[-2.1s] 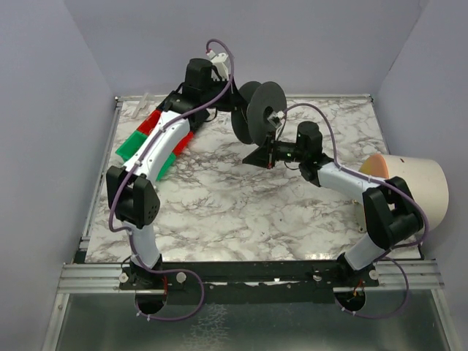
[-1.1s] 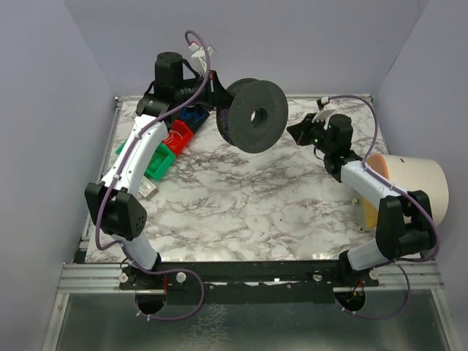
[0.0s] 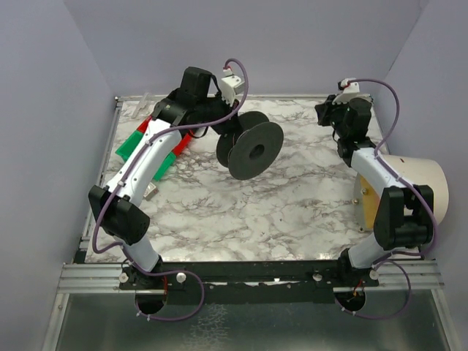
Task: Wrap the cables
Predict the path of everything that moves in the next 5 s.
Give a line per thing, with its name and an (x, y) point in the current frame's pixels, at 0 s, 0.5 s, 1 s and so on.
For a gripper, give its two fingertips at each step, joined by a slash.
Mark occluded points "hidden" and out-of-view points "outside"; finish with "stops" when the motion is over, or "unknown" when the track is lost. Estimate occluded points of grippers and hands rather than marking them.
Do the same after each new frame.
black spool: (249, 145) (258, 115) (276, 106) (282, 103) (284, 104) (284, 106) (284, 106) (278, 106) (268, 106) (246, 115) (244, 112)
thin white cable: hidden (256, 110) (254, 141) (253, 151) (254, 153) (254, 154) hidden hidden (302, 117) (311, 110) (303, 124)
robot's left gripper: (242, 129)/(242, 129) (250, 99)/(250, 99) (264, 86)/(264, 86) (269, 84)/(269, 84) (269, 85)/(269, 85) (270, 86)/(270, 86) (270, 86)/(270, 86) (270, 86)/(270, 86) (260, 89)/(260, 89) (238, 101)/(238, 101) (236, 98)/(236, 98)
robot's right gripper: (315, 105)/(315, 105) (288, 124)/(296, 115) (279, 151)/(282, 130) (255, 173)/(251, 151) (243, 184)/(238, 165) (238, 178)/(236, 170) (231, 180)/(228, 169) (235, 159)/(235, 159) (291, 122)/(291, 122) (302, 110)/(302, 110) (290, 122)/(290, 122)

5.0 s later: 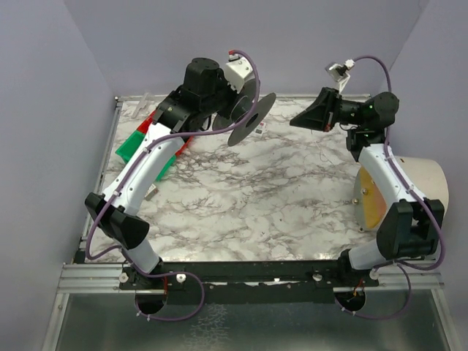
black spool: (244, 112) (250, 112) (241, 104) (235, 98) (241, 99) (243, 110) (250, 87) (257, 93) (260, 95) (257, 95) (255, 96)
thin white cable: (303, 124) (268, 140) (249, 152) (240, 155) hidden hidden (240, 139) (240, 139) (239, 138) (235, 135) (235, 135)
robot's left gripper: (236, 98)/(236, 98) (237, 99)/(237, 99) (228, 96)/(228, 96) (220, 88)/(220, 88) (229, 88)/(229, 88) (229, 96)/(229, 96) (233, 70)/(233, 70) (241, 76)/(241, 76) (243, 77)/(243, 77) (241, 77)/(241, 77) (238, 80)/(238, 80)
robot's right gripper: (289, 122)/(289, 122) (249, 136)/(249, 136) (231, 161)/(231, 161) (239, 167)/(239, 167) (281, 128)/(281, 128) (309, 114)/(309, 114) (281, 144)/(287, 134) (265, 165)/(264, 145) (261, 183)/(252, 160) (259, 183)/(249, 163) (248, 188)/(244, 169)

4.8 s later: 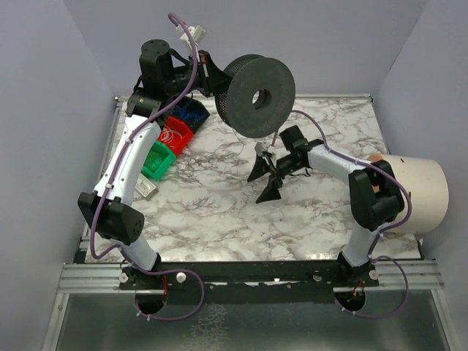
black spool: (255, 96) (254, 97) (237, 84) (120, 44) (118, 49) (205, 62) (261, 68) (279, 76) (283, 81) (269, 89) (255, 96)
thin white cable: (235, 135) (235, 136) (238, 137) (162, 86) (161, 108) (194, 107) (232, 111) (243, 118) (247, 128) (250, 109) (252, 89)
robot's left gripper: (238, 80)/(238, 80) (238, 81)/(238, 81) (217, 69)/(217, 69) (99, 40)/(99, 40) (96, 46)/(96, 46) (191, 44)/(191, 44) (249, 54)/(249, 54) (262, 60)/(262, 60) (263, 63)/(263, 63) (261, 68)/(261, 68) (242, 81)/(242, 81)
robot's right gripper: (255, 200)/(248, 181) (242, 184)/(240, 165) (247, 171)/(247, 171) (323, 130)/(323, 130) (321, 135)/(329, 130) (290, 135)/(294, 120) (252, 146)/(253, 133) (236, 165)/(231, 152) (226, 171)/(222, 164) (244, 151)/(244, 151) (282, 130)/(282, 130)

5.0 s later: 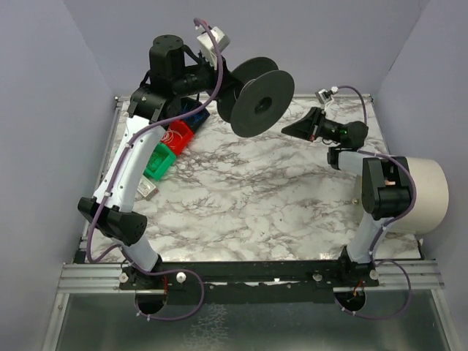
black spool: (255, 97) (257, 117) (257, 124) (252, 119) (249, 101) (256, 88) (262, 92) (264, 107) (259, 113) (260, 112) (268, 102)
thin white cable: (252, 89) (264, 110) (263, 120) (251, 124) (243, 108) hidden hidden hidden hidden (271, 152) (259, 147)
robot's left gripper: (243, 81)/(243, 81) (239, 105)/(239, 105) (253, 110)/(253, 110) (243, 108)/(243, 108) (236, 89)/(236, 89) (241, 74)/(241, 74) (245, 78)/(245, 78) (247, 93)/(247, 93) (243, 105)/(243, 105) (246, 86)/(246, 86) (254, 80)/(254, 80)
robot's right gripper: (282, 130)/(282, 130) (291, 122)/(291, 122) (269, 124)/(269, 124) (237, 148)/(237, 148) (242, 145)/(242, 145) (271, 122)/(271, 122) (301, 100)/(301, 100) (312, 91)/(312, 91) (328, 75)/(328, 75) (297, 118)/(302, 112) (269, 157)/(270, 136)

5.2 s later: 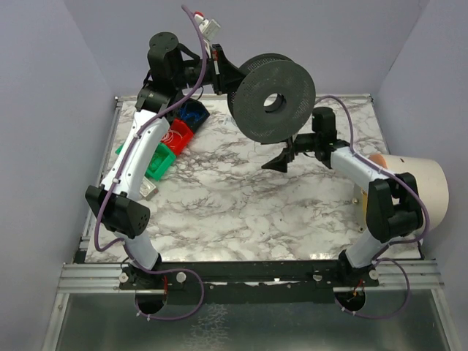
black spool: (271, 98) (274, 98) (277, 106) (270, 113) (259, 122) (259, 126) (254, 124) (246, 121) (247, 125) (249, 129) (253, 131)
thin white cable: (254, 145) (255, 145) hidden hidden hidden (280, 129) (250, 124) (246, 128) (266, 136) (286, 143) (297, 143)
robot's left gripper: (255, 79)/(255, 79) (257, 78)/(257, 78) (261, 85)/(261, 85) (255, 92)/(255, 92) (253, 114)/(253, 114) (253, 110)/(253, 110) (245, 109)/(245, 109) (231, 106)/(231, 106) (227, 92)/(227, 92) (231, 99)/(231, 99) (240, 118)/(240, 118)
robot's right gripper: (261, 166)/(260, 145) (248, 164)/(245, 147) (240, 155)/(240, 155) (288, 115)/(288, 115) (294, 114)/(294, 114) (270, 131)/(270, 131) (237, 150)/(237, 150) (237, 173)/(237, 173) (264, 155)/(264, 155) (280, 145)/(280, 145) (287, 138)/(287, 138)

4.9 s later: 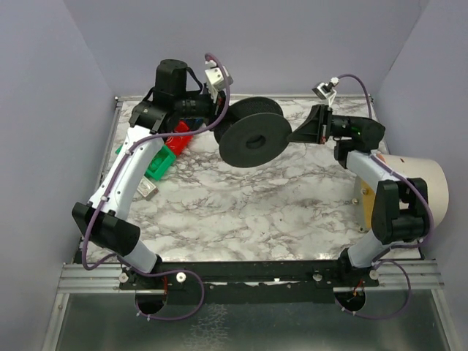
black spool: (253, 132) (257, 126) (252, 116) (246, 114) (248, 107) (249, 102) (254, 108) (250, 119) (251, 123) (253, 124) (254, 130)
thin white cable: (301, 146) (267, 119) (260, 124) (245, 124) (238, 131) hidden hidden (307, 135) (307, 138) (296, 134) (275, 122)
robot's left gripper: (239, 117)/(239, 117) (242, 114)/(242, 114) (238, 107)/(238, 107) (233, 108)/(233, 108) (232, 101)/(232, 101) (233, 94)/(233, 94) (237, 96)/(237, 96) (235, 110)/(235, 110) (233, 114)/(233, 114) (236, 111)/(236, 111) (240, 121)/(240, 121)
robot's right gripper: (286, 139)/(286, 139) (289, 132)/(289, 132) (269, 122)/(269, 122) (236, 147)/(236, 147) (236, 168)/(236, 168) (253, 159)/(253, 159) (273, 141)/(273, 141) (296, 121)/(296, 121) (293, 125)/(293, 125) (290, 124)/(290, 124) (295, 104)/(295, 104)

